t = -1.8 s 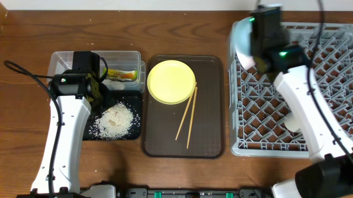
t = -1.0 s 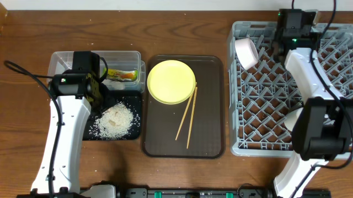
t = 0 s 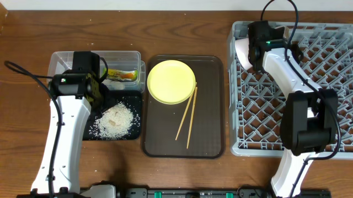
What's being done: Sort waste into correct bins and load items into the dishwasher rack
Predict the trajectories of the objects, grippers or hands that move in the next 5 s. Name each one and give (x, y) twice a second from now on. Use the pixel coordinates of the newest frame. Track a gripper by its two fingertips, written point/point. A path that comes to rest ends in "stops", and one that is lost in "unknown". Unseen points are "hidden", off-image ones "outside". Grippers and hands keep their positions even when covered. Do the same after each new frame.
wooden chopstick: (192, 118) (192, 118) (192, 118) (192, 118) (198, 118) (208, 105) (223, 105) (237, 109) (243, 111) stops
wooden chopstick: (186, 111) (186, 111) (186, 111) (186, 111) (186, 111) (186, 111) (186, 111) (186, 111) (189, 111) (194, 111) (199, 110)
robot's right gripper: (284, 59)/(303, 56) (256, 42)/(279, 43) (194, 93)/(211, 90) (189, 121)/(204, 119) (200, 121)/(200, 121) (205, 106)/(206, 106) (245, 100)/(245, 100) (235, 96)/(251, 94) (194, 93)/(210, 90) (181, 117)/(195, 115) (199, 117)/(199, 117)

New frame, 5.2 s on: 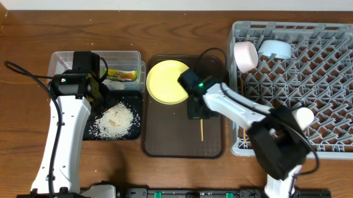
wooden chopstick: (201, 110) (243, 93) (246, 106) (244, 113) stops
yellow plate: (170, 82) (170, 82) (170, 82) (170, 82) (170, 82) (173, 90) (223, 75) (269, 68) (278, 77) (282, 80) (284, 81)
robot's right gripper: (202, 114)/(202, 114) (243, 97)/(243, 97) (245, 97)/(251, 97) (211, 66)/(226, 64) (189, 81)/(202, 79) (195, 87)/(195, 87) (243, 60)/(243, 60) (309, 61)/(309, 61) (289, 69)/(311, 65) (307, 64)/(334, 67) (313, 84)/(326, 89)

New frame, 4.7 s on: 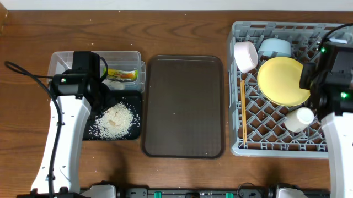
yellow plate: (284, 81) (284, 81) (286, 79) (297, 70) (297, 69) (279, 78) (267, 84) stops
robot's left gripper: (91, 112)/(108, 101) (91, 112)/(108, 101) (91, 112)/(108, 101) (91, 112)/(108, 101) (91, 112)/(108, 101) (91, 112)/(108, 101) (91, 112)/(108, 101) (94, 105)/(116, 94) (108, 113)/(133, 109) (99, 120)/(128, 115) (98, 120)/(127, 116)
robot's right gripper: (312, 70)/(335, 73) (315, 89)/(323, 93) (310, 92)/(311, 92) (327, 74)/(327, 74) (332, 63)/(332, 63) (305, 66)/(305, 66) (277, 68)/(299, 66) (289, 67)/(320, 74) (281, 90)/(309, 99) (269, 105)/(300, 109) (267, 118)/(297, 123)

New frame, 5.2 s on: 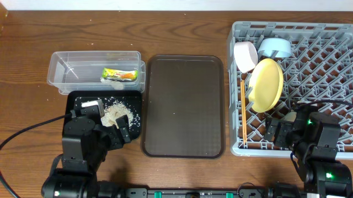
robot's left gripper: (98, 120)/(127, 116) (98, 120)/(127, 116) (98, 120)/(127, 116) (98, 121)/(127, 116) (98, 121)/(127, 116) (98, 121)/(127, 116) (97, 125)/(127, 120) (93, 111)/(123, 109) (95, 108)/(125, 108) (101, 111)/(130, 114) (101, 111)/(131, 114)
robot's right gripper: (267, 119)/(297, 124) (273, 102)/(306, 107) (270, 104)/(305, 103) (264, 110)/(296, 110) (261, 112)/(292, 112) stops

